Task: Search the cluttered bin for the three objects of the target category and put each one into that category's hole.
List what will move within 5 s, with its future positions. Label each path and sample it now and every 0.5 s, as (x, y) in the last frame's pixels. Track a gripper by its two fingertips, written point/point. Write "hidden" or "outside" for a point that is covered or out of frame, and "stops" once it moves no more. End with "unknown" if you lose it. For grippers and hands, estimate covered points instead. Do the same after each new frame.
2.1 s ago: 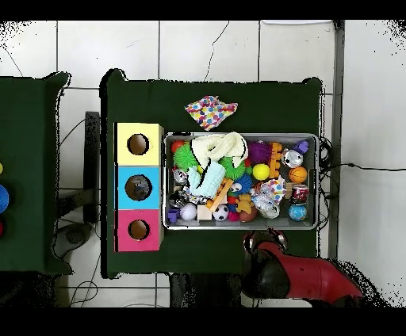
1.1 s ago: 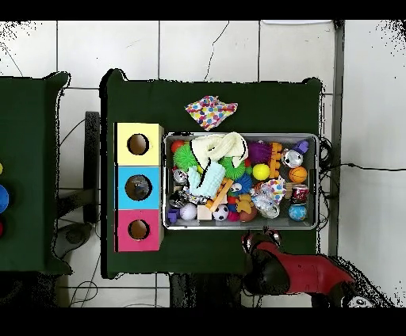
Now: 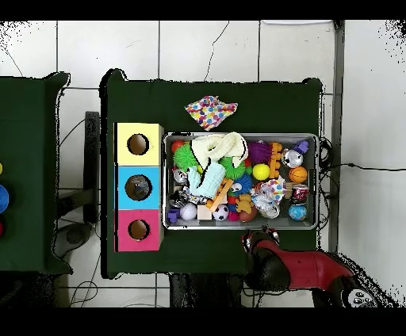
polka-dot cloth: (271, 190) (271, 190) (271, 190) (271, 190) (271, 190) (271, 190) (271, 190) (271, 190) (273, 189) (279, 186) (281, 185)
gripper: (253, 229)/(265, 226) (253, 229)/(265, 225) (253, 229)/(265, 225) (253, 229)/(265, 225) (253, 229)/(265, 225) (261, 221)/(273, 217) (269, 212)/(282, 209) (267, 206)/(279, 202) (262, 199)/(274, 196) stops

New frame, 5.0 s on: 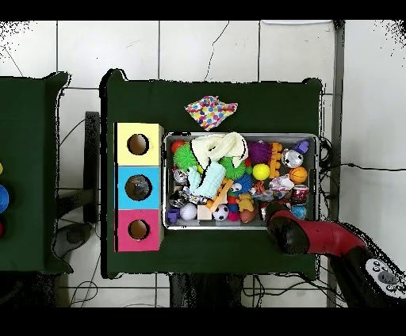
crushed silver can: (269, 200) (264, 197) (262, 191) stops
gripper: (264, 199)/(275, 196) (261, 197)/(272, 193) (263, 194)/(274, 190) (267, 193)/(279, 189) (262, 195)/(273, 191) (246, 195)/(257, 190) (240, 194)/(251, 189) (253, 195)/(264, 190) (265, 194)/(277, 190) (262, 192)/(274, 188) (257, 193)/(268, 188)

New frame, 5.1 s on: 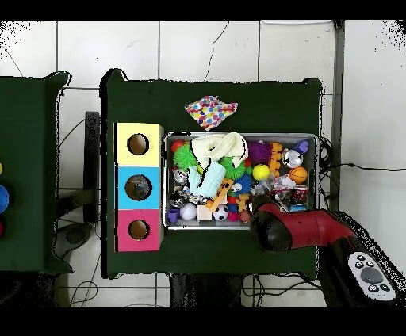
crushed silver can: (263, 190) (263, 189) (266, 184) (271, 182) (279, 179) (286, 168) stops
gripper: (256, 193)/(267, 189) (255, 193)/(266, 188) (257, 189)/(268, 185) (259, 188)/(270, 184) (265, 187)/(277, 183) (281, 185)/(293, 182) (288, 183)/(301, 180) (283, 182)/(296, 179) (273, 180)/(285, 176) (277, 182)/(289, 178) (292, 185)/(305, 183)

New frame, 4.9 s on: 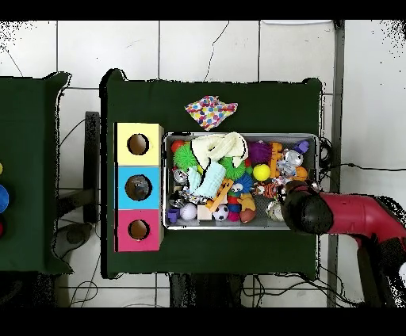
gripper: (290, 184)/(303, 181) (296, 193)/(310, 191) (288, 189)/(302, 187) (280, 182)/(294, 178) (279, 179)/(292, 174) (285, 161)/(297, 153) (286, 148)/(298, 140) (285, 139)/(296, 131) (280, 138)/(291, 130) (285, 143)/(296, 136) (294, 148)/(305, 141)

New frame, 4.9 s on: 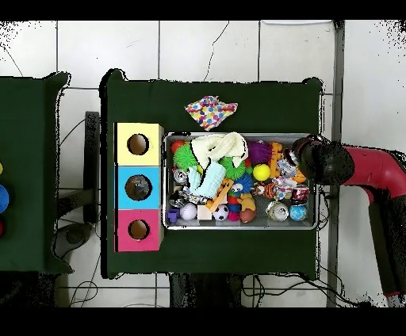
gripper: (292, 147)/(303, 139) (296, 152)/(307, 145) (288, 164)/(299, 157) (281, 172)/(291, 164) (280, 174)/(290, 167) (285, 172)/(295, 165) (295, 168)/(306, 160) (297, 165)/(308, 156) (289, 164)/(300, 156) (281, 166)/(291, 158) (273, 163)/(283, 155)

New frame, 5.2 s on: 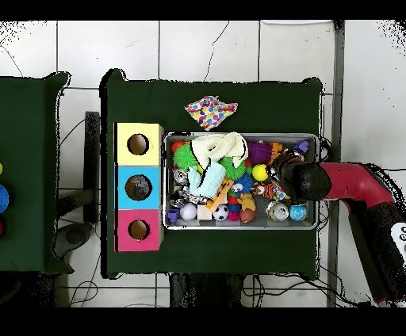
gripper: (273, 162)/(282, 155) (280, 158)/(290, 149) (288, 155)/(299, 146) (284, 156)/(295, 148) (280, 158)/(290, 150) (280, 156)/(290, 148) (281, 154)/(291, 146) (282, 157)/(292, 150) (287, 161)/(297, 154) stops

